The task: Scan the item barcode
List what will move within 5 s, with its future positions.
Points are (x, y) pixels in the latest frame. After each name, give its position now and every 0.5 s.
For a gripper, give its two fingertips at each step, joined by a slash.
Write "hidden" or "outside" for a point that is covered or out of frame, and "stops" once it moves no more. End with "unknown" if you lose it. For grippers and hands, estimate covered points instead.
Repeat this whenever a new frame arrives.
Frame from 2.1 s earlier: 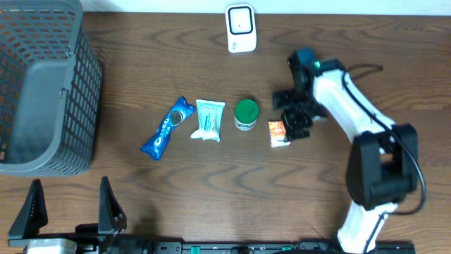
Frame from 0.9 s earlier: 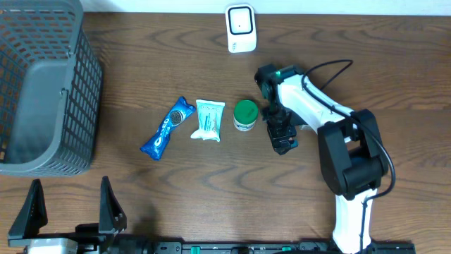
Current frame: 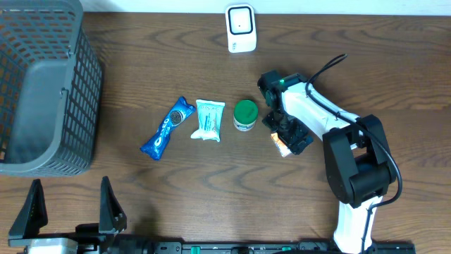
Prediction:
small orange packet: (283, 143) (278, 140) (276, 139) (274, 141) (273, 141) (276, 142) (279, 145) (277, 159) (268, 171) (264, 158) (258, 126)
robot's left gripper: (40, 177)/(104, 174) (41, 177)/(104, 174) (43, 175)/(106, 172) (43, 175)/(106, 172) (46, 174)/(108, 172) (52, 171)/(112, 169) (53, 171)/(112, 169) (60, 171)/(117, 170) (72, 176)/(125, 175) stops
robot's right gripper: (277, 131)/(298, 152) (269, 125)/(292, 145) (263, 124)/(290, 140) (261, 131)/(289, 144) (267, 131)/(291, 145) (268, 131)/(296, 146) (273, 136)/(294, 147) (270, 155)/(288, 163) (257, 163)/(278, 168) (256, 158)/(275, 162) (248, 117)/(266, 120)

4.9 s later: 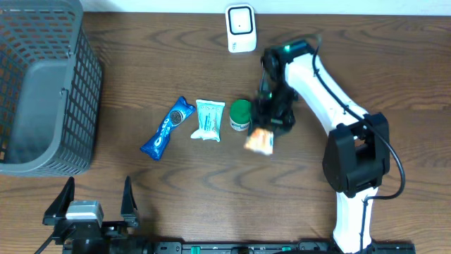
small orange packet: (259, 141) (251, 66) hidden hidden hidden hidden hidden (436, 140) (437, 153) (439, 164) (439, 164)
robot's left gripper: (74, 177)/(127, 177) (74, 177)/(127, 177) (91, 198)/(137, 199) stops
robot's right gripper: (250, 133)/(268, 136) (243, 54)/(262, 54) outside (238, 10)/(256, 10) (238, 11)/(256, 10) (315, 28)/(331, 29) (440, 96)/outside (447, 126)/outside (401, 50)/(426, 85) (262, 78)/(299, 86) (235, 115)/(269, 121)

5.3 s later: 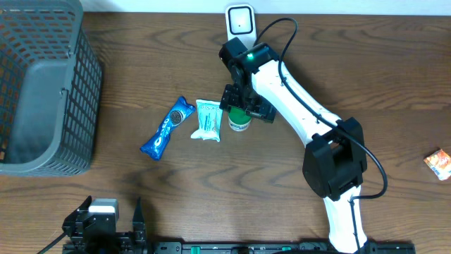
white jar with green lid: (240, 116) (240, 116) (241, 117) (242, 119) (245, 120) (251, 117) (255, 119) hidden hidden hidden hidden
robot's right gripper: (232, 111)/(264, 121) (232, 107)/(249, 135) (235, 101)/(241, 130) (233, 103)/(236, 128) (240, 116)/(243, 133) (242, 115)/(258, 126) (243, 126)/(262, 129) (245, 106)/(265, 105) (273, 77)/(299, 73) outside outside

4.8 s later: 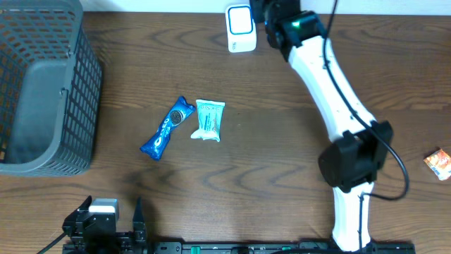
white jar with green lid: hidden hidden (252, 8) (250, 11) hidden (421, 97) (428, 109) (431, 112) stops
robot's right gripper: outside outside (234, 9)/(253, 5) (255, 22)/(275, 15) (381, 46)/(404, 53) (410, 86)/(427, 100) (416, 103)/(442, 125) (428, 49)/outside (253, 67)/(288, 72) (194, 110)/(222, 110) (192, 120)/(217, 118)

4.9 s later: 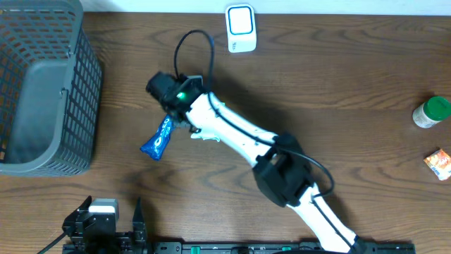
light teal wipes pack: (209, 120) (209, 121) (220, 129) (225, 133) (224, 134) (222, 138) (248, 126) (261, 62) (264, 36) (260, 34) (256, 32)
robot's right gripper: (187, 118)/(213, 116) (201, 112)/(223, 110) (219, 120)/(221, 119) (209, 129)/(209, 129) (214, 130)/(214, 130) (213, 133)/(213, 133) (242, 121)/(242, 121) (264, 50)/(264, 50) (253, 23)/(253, 23) (246, 18)/(246, 18) (247, 29)/(247, 29)

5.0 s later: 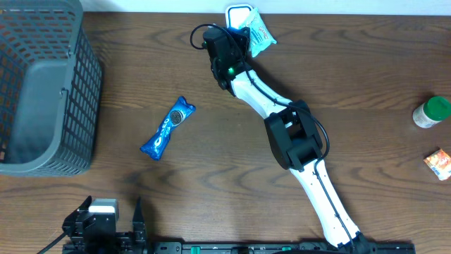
white jar with green lid: (431, 112) (431, 112) (431, 112) (431, 112) hidden hidden hidden (446, 121) stops
light teal wipes pack: (256, 32) (265, 42) (331, 64) (390, 99) (413, 117) (419, 116) (417, 113) stops
robot's right gripper: (247, 29)/(247, 29) (244, 40)/(244, 40) (339, 54)/(339, 54) (391, 96)/(391, 96) (415, 99)/(415, 99) (418, 103)/(447, 102) (320, 63)/(354, 66) (184, 92)/(215, 104) (150, 94)/(174, 114) (159, 108)/(178, 126) (174, 133)/(174, 134)

